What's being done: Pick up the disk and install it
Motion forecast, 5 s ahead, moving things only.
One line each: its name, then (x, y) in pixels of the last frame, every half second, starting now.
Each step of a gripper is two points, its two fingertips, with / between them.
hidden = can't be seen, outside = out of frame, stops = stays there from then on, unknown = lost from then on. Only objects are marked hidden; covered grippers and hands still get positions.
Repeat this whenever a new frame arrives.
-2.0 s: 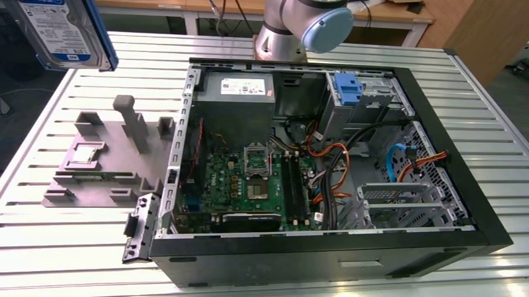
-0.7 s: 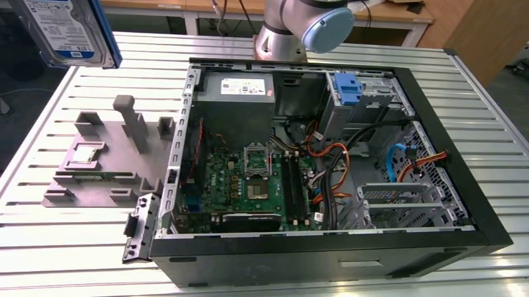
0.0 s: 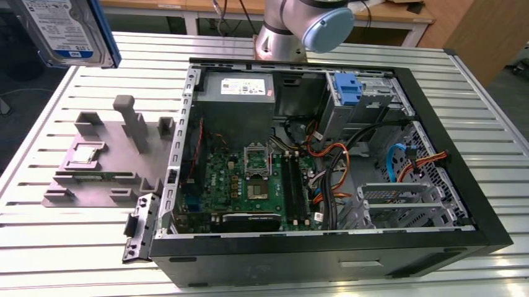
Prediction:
hard disk in blue caddy: (60, 17) (58, 20) (59, 22) (62, 22) (66, 22) (71, 23) (76, 23) (81, 23) (88, 23) (94, 23) (97, 24)
gripper: outside outside outside outside outside outside (39, 0)/outside (44, 0)/outside (51, 1)/outside (58, 1)/outside (63, 2)/outside

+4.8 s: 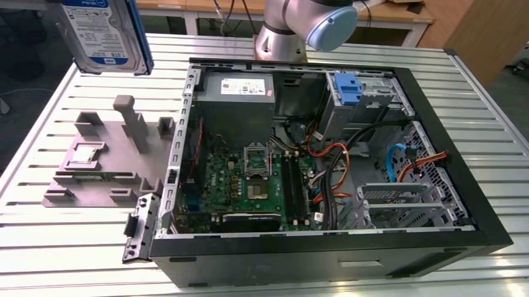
hard disk in blue caddy: (97, 24) (97, 25) (96, 28) (94, 31) (97, 33) (103, 34) (110, 34) (115, 35) (119, 37) (123, 38) (126, 39)
gripper: (62, 1)/outside (63, 2)/outside (61, 5)/outside (58, 9)/outside (59, 11)/(69, 1) (67, 12)/(77, 2) (75, 12)/(85, 2) (85, 13)/(94, 3) (91, 14)/(100, 4) stops

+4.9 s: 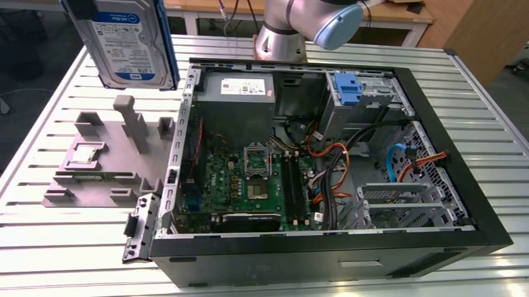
hard disk in blue caddy: (126, 39) (127, 38) (127, 37) (128, 37) (133, 37) (140, 37) (149, 38) (157, 39) (159, 39) (161, 39) (164, 39)
gripper: (92, 18)/(100, 7) (94, 16)/(102, 5) (94, 16)/(102, 5) (94, 17)/(102, 6) (100, 17)/(108, 6) (109, 17)/(116, 6) (120, 18)/(127, 7) (129, 19)/(136, 8) (130, 19)/(136, 8) stops

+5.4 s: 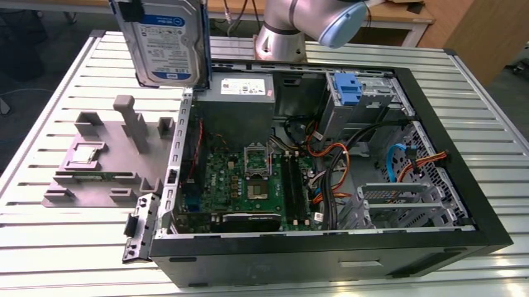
hard disk in blue caddy: (167, 40) (177, 40) (184, 40) (187, 40) (191, 40) (191, 41) (194, 42) (200, 42) (208, 43) (217, 43) (225, 44)
gripper: (139, 20)/(145, 9) (150, 20)/(155, 10) (161, 21)/(166, 10) (165, 21)/(169, 10) (165, 21)/(170, 11) (165, 23)/(169, 12) (168, 23)/(172, 12) (176, 24)/(180, 13) (185, 24)/(189, 13) (195, 25)/(198, 14) (204, 25)/(206, 14)

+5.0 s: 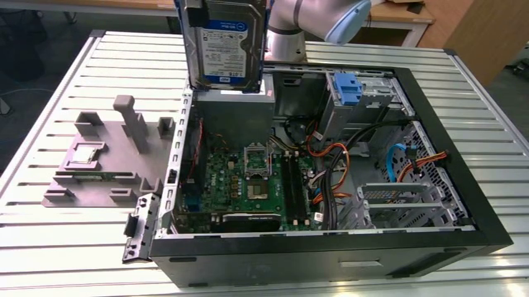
hard disk in blue caddy: (225, 44) (229, 44) (229, 44) (230, 45) (230, 46) (230, 47) (230, 48) (231, 49) (238, 49) (245, 49) (253, 50)
gripper: (204, 25)/(206, 14) (207, 25)/(210, 14) (207, 26)/(210, 15) (207, 26)/(210, 15) (207, 27)/(209, 16) (207, 28)/(209, 17) (207, 30)/(209, 19) (208, 31)/(210, 20) (215, 31)/(217, 20) (222, 32)/(224, 21) (233, 32)/(234, 21)

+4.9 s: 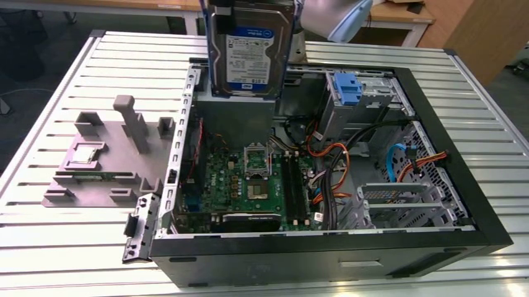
hard disk in blue caddy: (250, 50) (262, 50) (271, 50) (273, 52) (274, 55) (276, 59) (281, 59) (287, 60) (292, 61) stops
gripper: (230, 32)/(232, 21) (243, 33)/(244, 22) (252, 34)/(252, 23) (253, 36)/(253, 24) (253, 40)/(253, 28) (255, 44)/(256, 32) (260, 45)/(260, 33) (267, 47)/(267, 35) (276, 48)/(275, 37) stops

